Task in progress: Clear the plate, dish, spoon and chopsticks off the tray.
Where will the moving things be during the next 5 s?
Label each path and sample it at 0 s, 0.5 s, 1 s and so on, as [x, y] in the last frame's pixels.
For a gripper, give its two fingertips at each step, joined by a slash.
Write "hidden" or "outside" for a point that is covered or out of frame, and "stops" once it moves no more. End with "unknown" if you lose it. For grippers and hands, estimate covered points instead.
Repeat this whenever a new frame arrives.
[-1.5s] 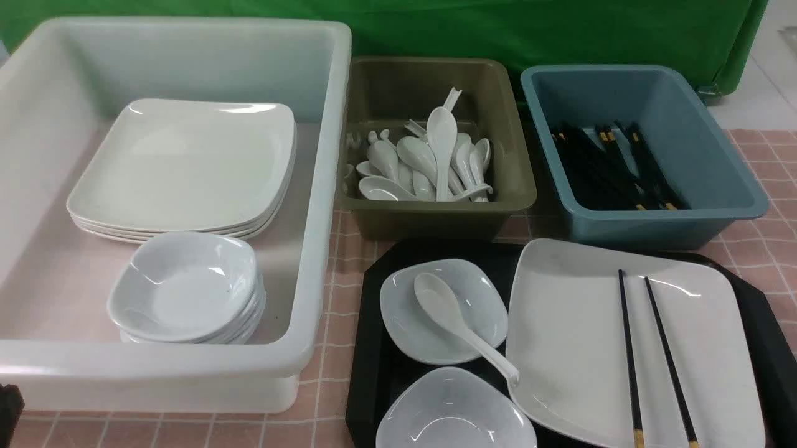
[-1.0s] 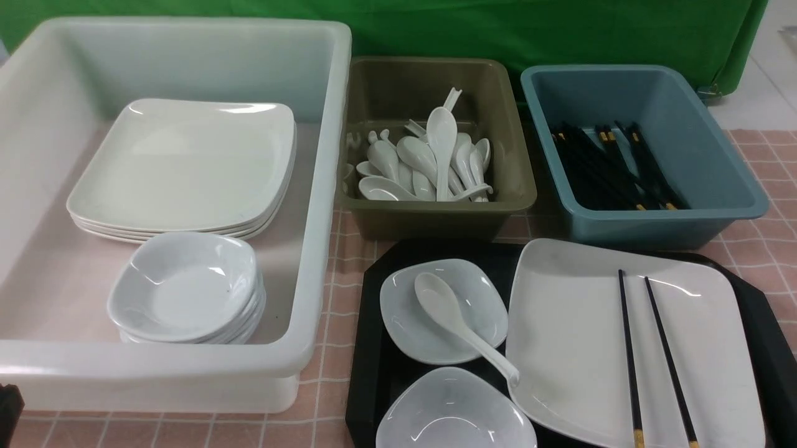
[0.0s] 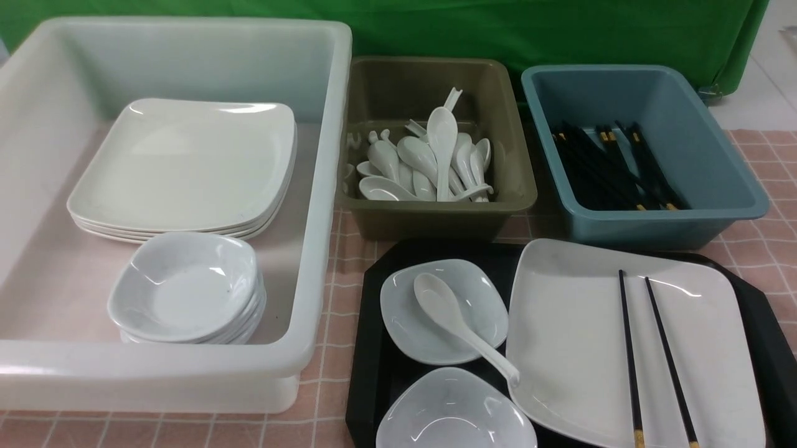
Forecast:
black chopstick with gold band: [630, 361] [630, 361] [630, 361] [631, 361] [638, 365] [667, 348] [696, 200] [657, 113] [618, 166] stops
black chopstick with gold band: [671, 366] [671, 366] [671, 366] [671, 366] [671, 369] [673, 351] [702, 202] [663, 115] [626, 166] stops
robot's left gripper: outside [81, 209]/[83, 209] [298, 257]/[299, 257] [487, 372]/[487, 372] [506, 339]/[506, 339] [509, 318]/[510, 319] [554, 91]/[556, 92] [544, 134]/[545, 135] [475, 298]/[476, 299] [484, 326]/[484, 327] [479, 306]/[478, 339]
robot's right gripper: outside outside [757, 387]/[766, 387] [635, 380]/[709, 382] [634, 395]/[680, 396] [670, 415]/[688, 413] [694, 190]/[712, 190] [634, 102]/[648, 103] [635, 166]/[658, 166] [728, 212]/[730, 211] outside

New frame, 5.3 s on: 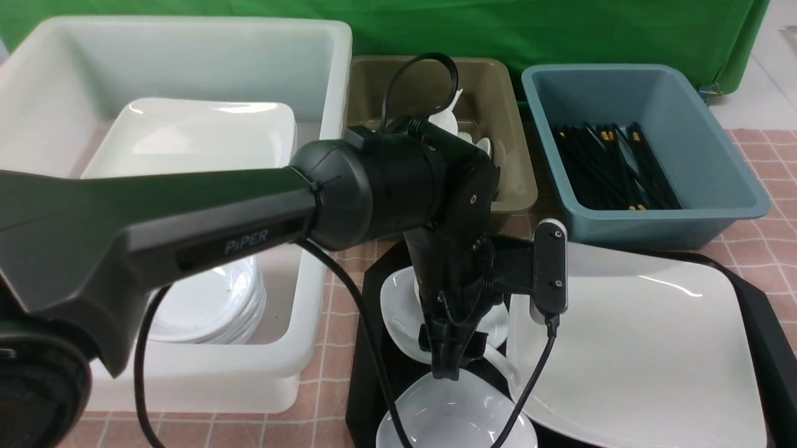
white soup spoon: [458, 321] [468, 340] [488, 315] [514, 128] [462, 159] [421, 184] hidden [421, 184] stops
small white dish: [456, 426] [456, 426] [456, 426] [456, 426] [456, 426] [456, 426] [456, 426] [456, 426] [457, 414] [456, 361] [349, 276]
robot's left gripper: [471, 317]/[466, 357] [473, 327]/[469, 357] [476, 324]/[476, 325] [492, 149]/[493, 150] [443, 96]/[451, 101] [435, 167]/[445, 172] [452, 380]/[465, 392] [415, 373]/[458, 409] [422, 399]/[438, 412] [429, 363]/[432, 366] [316, 176]/[318, 176]
robot's right gripper: outside [769, 320]/[771, 318] [768, 317]/[770, 315] [777, 195]/[780, 193] [767, 129]/[771, 128] [747, 182]/[750, 181] [741, 330]/[742, 328] [740, 330]/[742, 327] [738, 329]/[739, 326] [738, 328]/[739, 326] [676, 268]/[677, 264]

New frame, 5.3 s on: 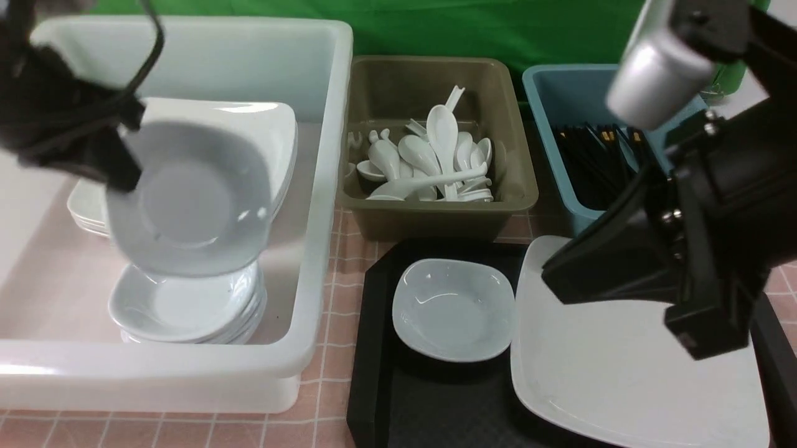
small white dish: [189, 198] [187, 281] stops
small white dish: [453, 310] [453, 310] [453, 310] [453, 310] [453, 302] [448, 177] [210, 235] [185, 271] [181, 279] stops
robot's left gripper: [132, 175]/[134, 175] [81, 233]/[122, 237] [378, 221]/[380, 223] [474, 333]/[497, 379] [471, 335]/[479, 356] [491, 186]/[492, 188] [204, 192]/[206, 193] [218, 256]/[243, 275] [350, 142]/[364, 143] [530, 268]/[553, 273] [502, 304]/[544, 314]
robot's right gripper: [558, 277]/[559, 273] [565, 265]/[566, 261] [767, 267]/[770, 265] [749, 330]/[751, 327] [742, 330]/[745, 328] [679, 207]/[680, 204] [447, 219]/[449, 216] [472, 231]/[474, 228] [753, 143]/[756, 141] outside outside

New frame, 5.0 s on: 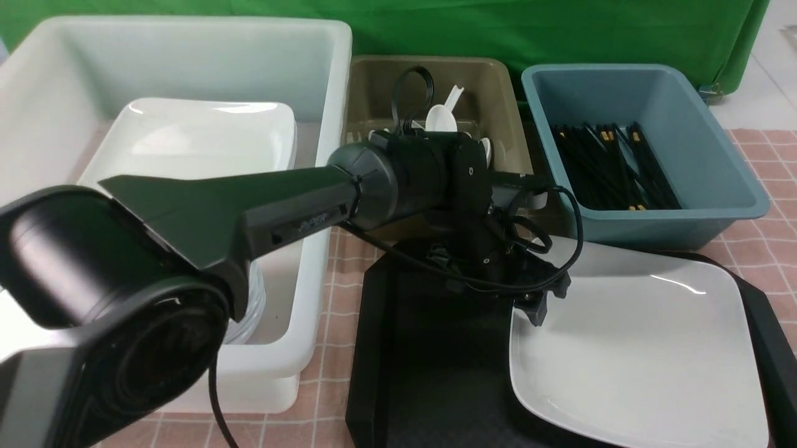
large white square plate: [636, 346] [622, 379] [594, 395] [578, 386] [575, 381] [580, 367] [589, 346] [598, 325] [547, 187] [387, 79] [168, 65]
robot's left gripper: [502, 304]/[544, 314] [511, 357]/[515, 358] [470, 356]/[474, 356] [448, 352]/[472, 357] [464, 249]/[523, 259] [484, 277]/[533, 289] [507, 290]/[523, 294] [552, 211]/[554, 211] [521, 75]/[524, 75] outside [40, 24]/[42, 22]
robot's right gripper: outside outside outside outside outside outside outside outside outside [716, 32]/[718, 30] [501, 6]/[504, 4]

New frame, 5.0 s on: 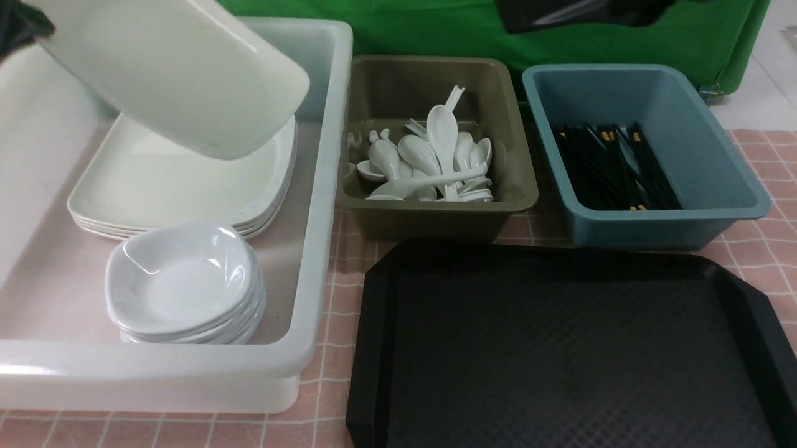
large white square plate: [168, 65] [165, 114] [172, 142] [179, 159] stops
robot's left gripper: [40, 24]/[42, 22] [50, 117]/[52, 115] [52, 175]/[85, 147] [85, 109]/[109, 99] outside [76, 299]/[76, 299] [72, 340]/[73, 341] [66, 337]/[67, 338] [14, 375]/[16, 375] [27, 393]/[30, 393] [27, 393]/[29, 393]
robot's right gripper: [501, 6]/[504, 4] [450, 26]/[453, 24] [442, 29]/[445, 27] outside outside outside outside outside outside outside outside

